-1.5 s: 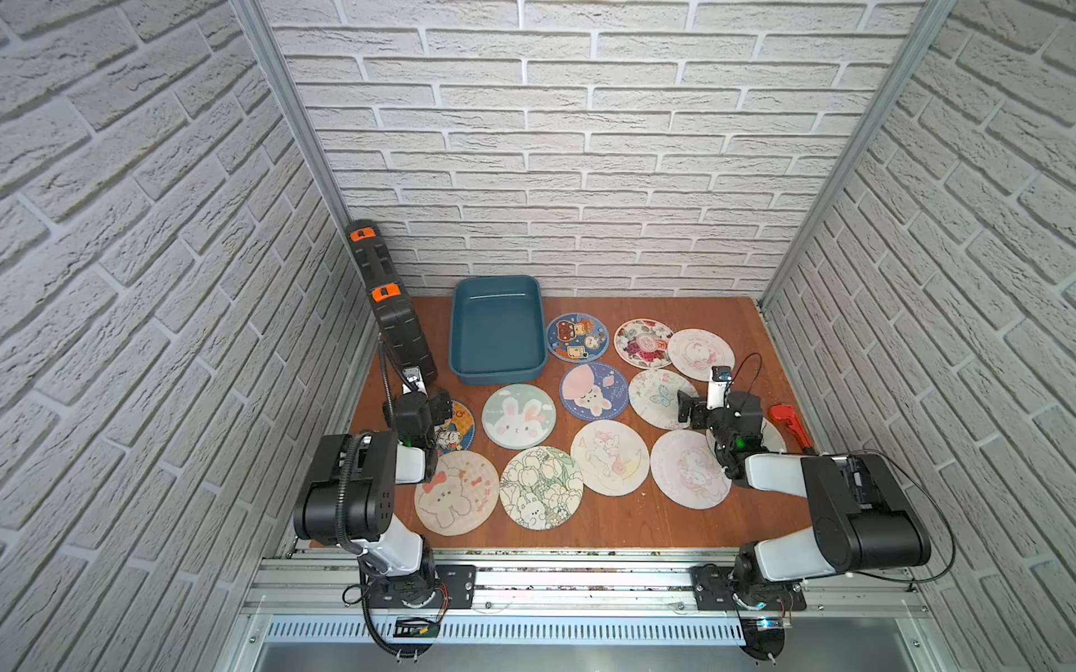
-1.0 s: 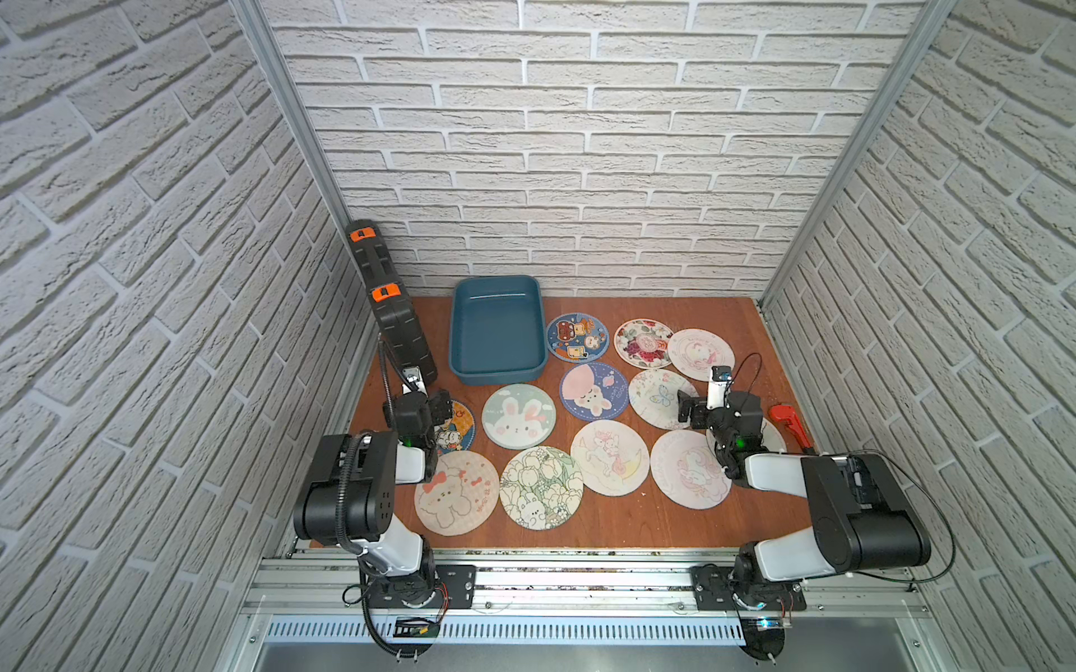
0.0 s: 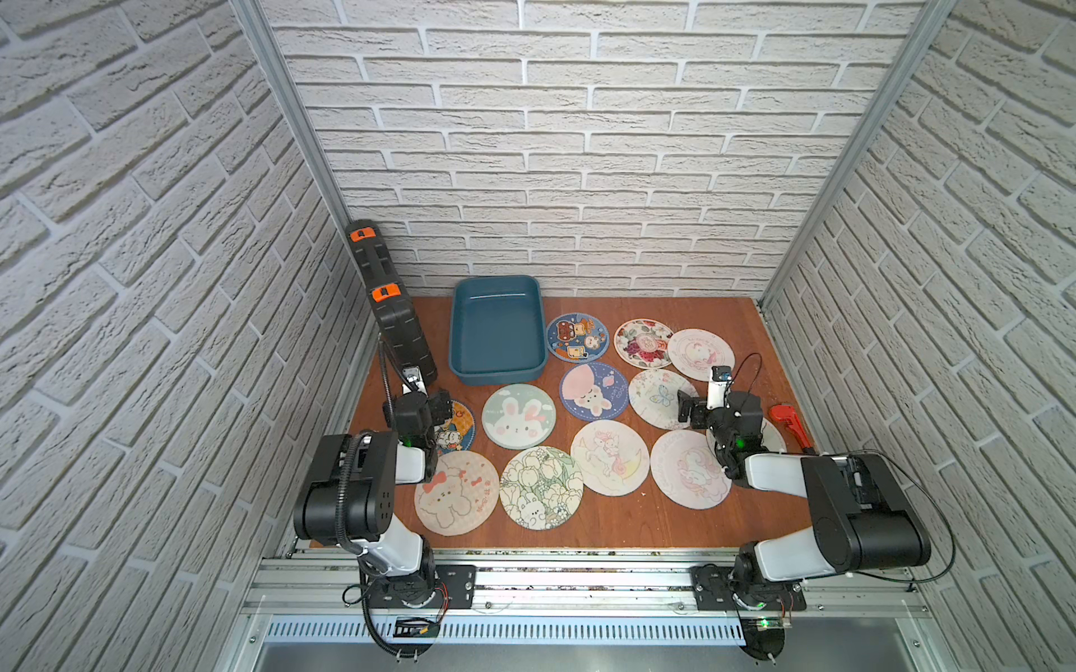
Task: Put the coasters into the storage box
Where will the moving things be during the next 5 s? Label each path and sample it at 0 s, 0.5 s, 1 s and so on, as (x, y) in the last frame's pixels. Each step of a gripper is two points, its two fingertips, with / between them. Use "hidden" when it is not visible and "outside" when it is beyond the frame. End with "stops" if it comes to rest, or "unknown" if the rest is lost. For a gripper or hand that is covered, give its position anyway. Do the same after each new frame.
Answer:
mint bunny coaster: (518, 415) (518, 415) (518, 415) (518, 415) (518, 415) (519, 413) (525, 409) (530, 407) (540, 403) (523, 355) (505, 344)
robot's left gripper: (398, 398)/(438, 390) (397, 398)/(438, 390) (405, 372)/(447, 362) (460, 410)/(497, 397) (478, 436)/(512, 418) (487, 429)/(516, 411) (500, 422)/(514, 414) (510, 424)/(511, 423) (505, 430)/(508, 428) (473, 423)/(503, 410) (464, 421)/(500, 408)
robot's right gripper: (678, 393)/(715, 391) (679, 387)/(710, 385) (662, 366)/(692, 366) (602, 399)/(628, 395) (544, 427)/(567, 421) (536, 423)/(558, 419) (533, 419)/(550, 416) (539, 422)/(545, 421) (546, 424)/(547, 423) (536, 383)/(537, 383) (510, 364)/(511, 364)

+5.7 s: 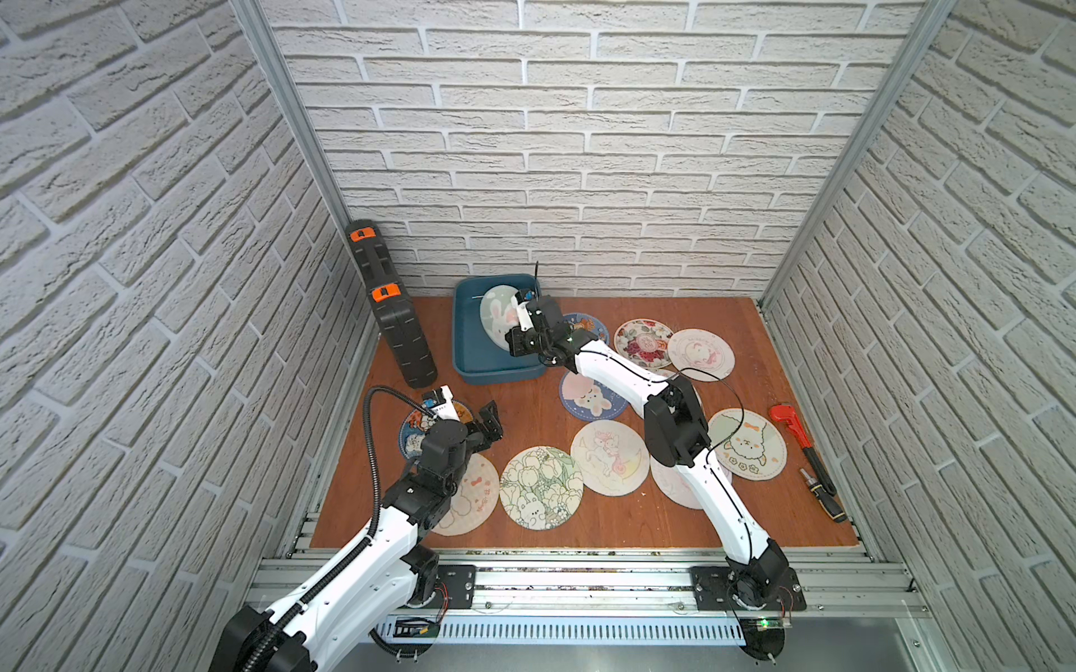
mint bunny coaster: (506, 318) (511, 331) (516, 341) stops
peach bunny coaster with red bow: (456, 492) (456, 492) (456, 492) (456, 492) (456, 492) (456, 492) (456, 492) (456, 492) (456, 492) (466, 475) (481, 433)
robot's left gripper: (456, 418)/(493, 404) (455, 419)/(491, 405) (449, 424)/(485, 407) (437, 438)/(472, 416) (428, 447)/(463, 422) (446, 458)/(483, 439) (455, 481)/(493, 463) (472, 478)/(493, 465) (477, 473)/(478, 472) (481, 457)/(483, 456) (481, 412)/(483, 411)
robot's right gripper: (506, 337)/(508, 336) (509, 348)/(519, 346) (514, 348)/(532, 343) (527, 344)/(547, 338) (540, 379)/(558, 371) (553, 411)/(571, 402) (559, 420)/(576, 412) (561, 421)/(578, 413) (562, 421)/(579, 413) (566, 422)/(583, 415) (573, 419)/(592, 411)

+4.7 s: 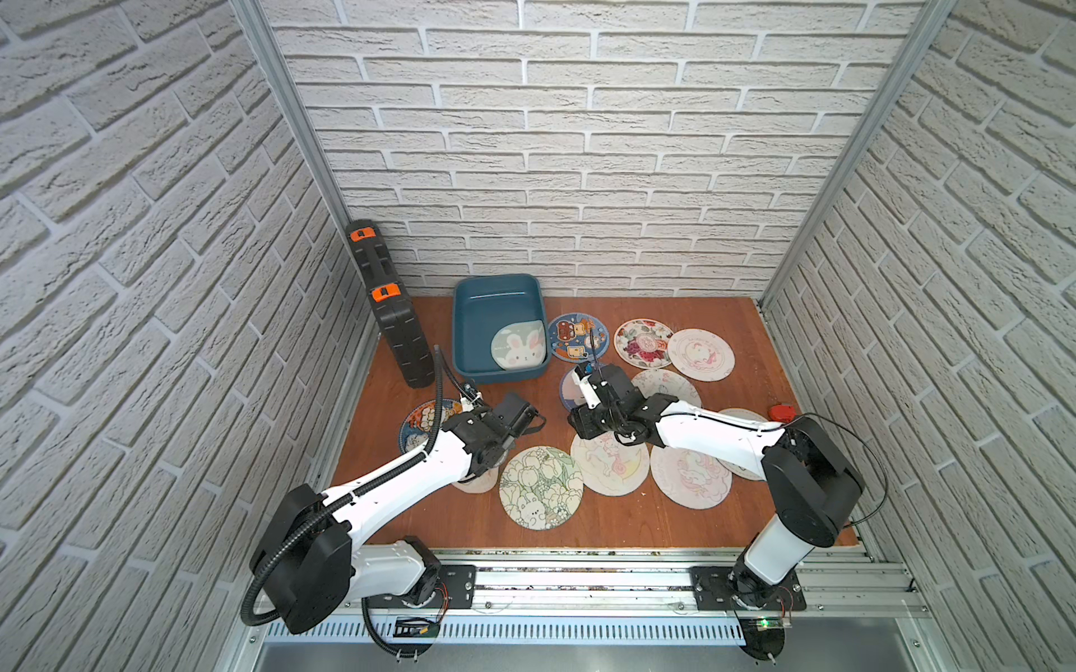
peach bunny coaster with red bow: (476, 460) (486, 409) (493, 365) (493, 344) (496, 343) (499, 345) stops
robot's left gripper: (480, 435)/(482, 434) (487, 379)/(489, 378) (477, 347)/(479, 347) (483, 320)/(485, 320) (485, 324)/(487, 324) (505, 341)/(507, 341) (508, 345)/(531, 338) (498, 348)/(533, 339) (494, 377)/(533, 369) (465, 422)/(507, 411) (441, 442)/(481, 428)
robot's right gripper: (568, 421)/(586, 413) (577, 416)/(596, 409) (582, 419)/(600, 411) (579, 414)/(597, 407) (578, 415)/(596, 408) (578, 415)/(596, 408) (577, 416)/(595, 409) (575, 417)/(593, 410) (568, 422)/(586, 415) (560, 426)/(578, 419) (541, 429)/(558, 421)

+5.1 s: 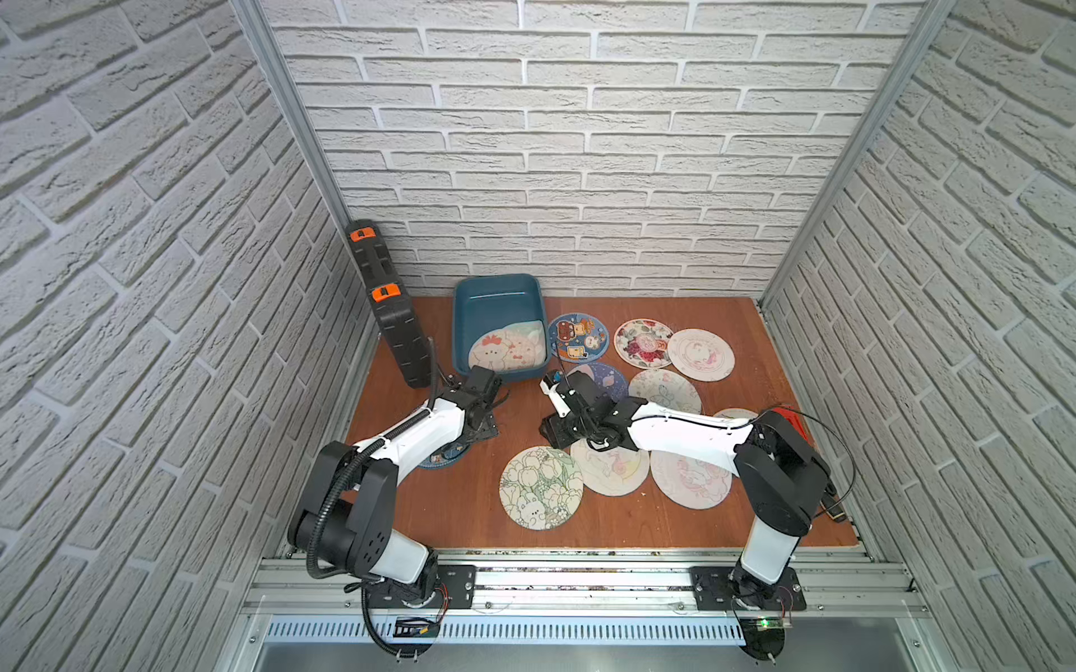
blue and orange cartoon coaster: (437, 432) (437, 432) (437, 432) (436, 432) (436, 432) (437, 435) (446, 424) (469, 380) (490, 340) (499, 334) (500, 336)
robot's left gripper: (439, 444)/(479, 430) (437, 447)/(476, 435) (442, 442)/(473, 431) (455, 440)/(471, 432) (458, 438)/(459, 437) (456, 434)/(457, 433) (456, 408)/(458, 408) (469, 365)/(471, 365) (492, 337)/(494, 337) (494, 336)/(496, 336) (506, 345)/(510, 345)
robot's right gripper: (540, 431)/(557, 422) (541, 432)/(557, 423) (543, 431)/(559, 422) (545, 435)/(562, 426) (545, 437)/(562, 428) (547, 435)/(565, 426) (557, 425)/(576, 416) (586, 410)/(606, 404) stops

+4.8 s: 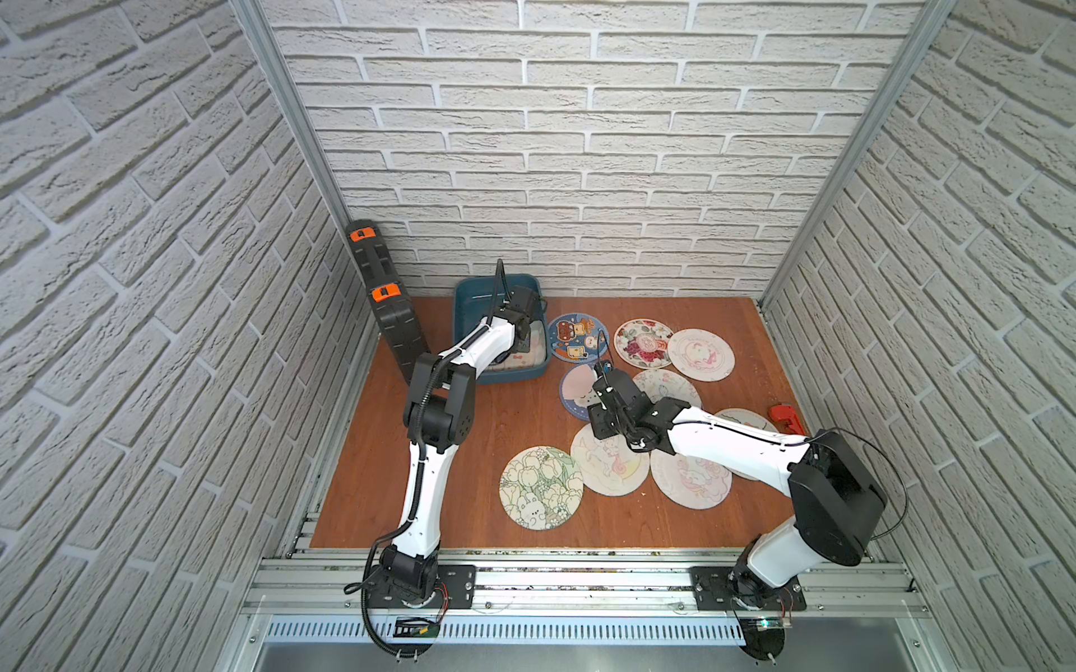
teal storage box: (499, 326) (499, 326) (499, 337) (501, 354) stops
mint bunny coaster: (518, 344) (518, 344) (519, 354) (522, 371) (524, 378) (525, 378) (525, 378) (525, 378) (525, 378) (525, 378) hidden
peach bunny coaster with red bow: (506, 349) (506, 349) (507, 361) (510, 378) stops
blue and orange cartoon coaster: (501, 334) (499, 338) (498, 351) (499, 369) stops
green floral coaster: (541, 487) (541, 487) (541, 487) (541, 487) (541, 487) (541, 487) (541, 487) (541, 487) (541, 484) (543, 462) (530, 408)
robot's left gripper: (504, 343)/(506, 343) (493, 347)/(526, 346) (484, 372)/(520, 368) (484, 399)/(521, 394) (485, 403)/(523, 399) (493, 416)/(536, 413) (491, 482)/(533, 474) (501, 484)/(539, 470) (505, 478)/(542, 463) (495, 469)/(533, 457) (476, 432)/(516, 422)
robot's right gripper: (589, 415)/(609, 409) (585, 416)/(604, 409) (584, 416)/(604, 410) (584, 416)/(603, 410) (587, 431)/(606, 425) (585, 462)/(602, 454) (578, 473)/(594, 467) (570, 481)/(582, 477) (562, 483)/(565, 482) (559, 461)/(560, 460) (541, 413)/(542, 412)

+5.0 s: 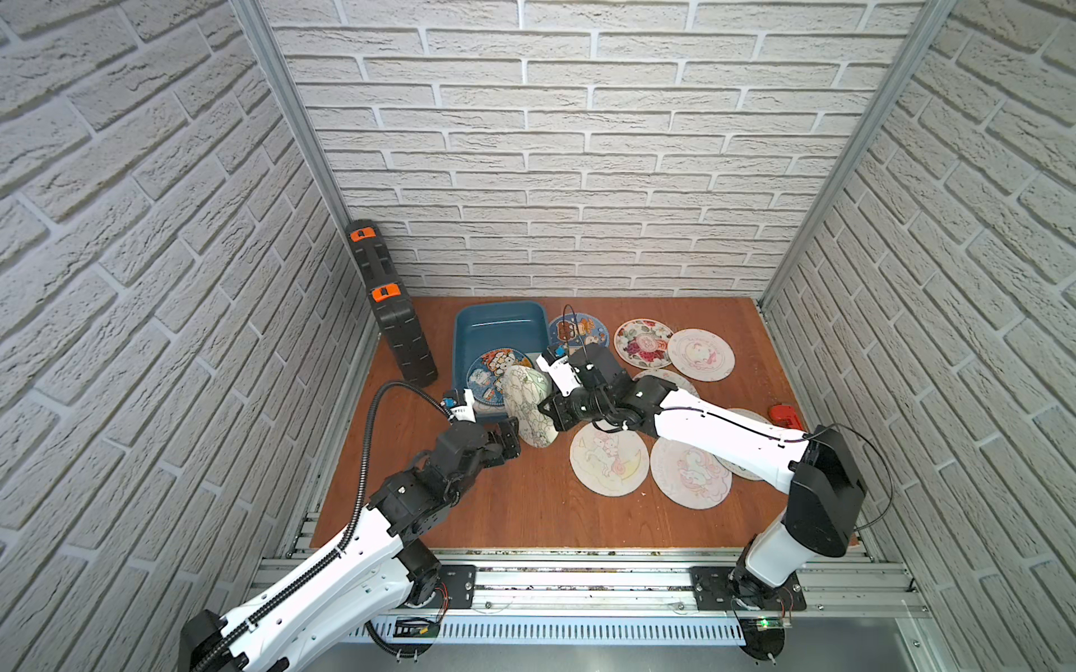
green floral coaster: (530, 405) (505, 385) stops
robot's left gripper: (476, 431)/(516, 421) (474, 427)/(514, 421) (478, 426)/(518, 421) (477, 426)/(516, 419) (480, 429)/(520, 424) (492, 437)/(532, 434) (535, 443)/(574, 449) (553, 452)/(590, 461) (562, 455)/(598, 465) (566, 453)/(601, 463) (581, 460)/(584, 461)
robot's right gripper: (539, 409)/(540, 408) (506, 375)/(507, 375) (516, 375)/(517, 374) (511, 368)/(521, 365) (522, 359)/(537, 354) (573, 390)/(590, 386) (618, 432)/(635, 430) (634, 439)/(650, 440) (627, 441)/(641, 443) (619, 445)/(627, 446) (614, 448)/(621, 448)

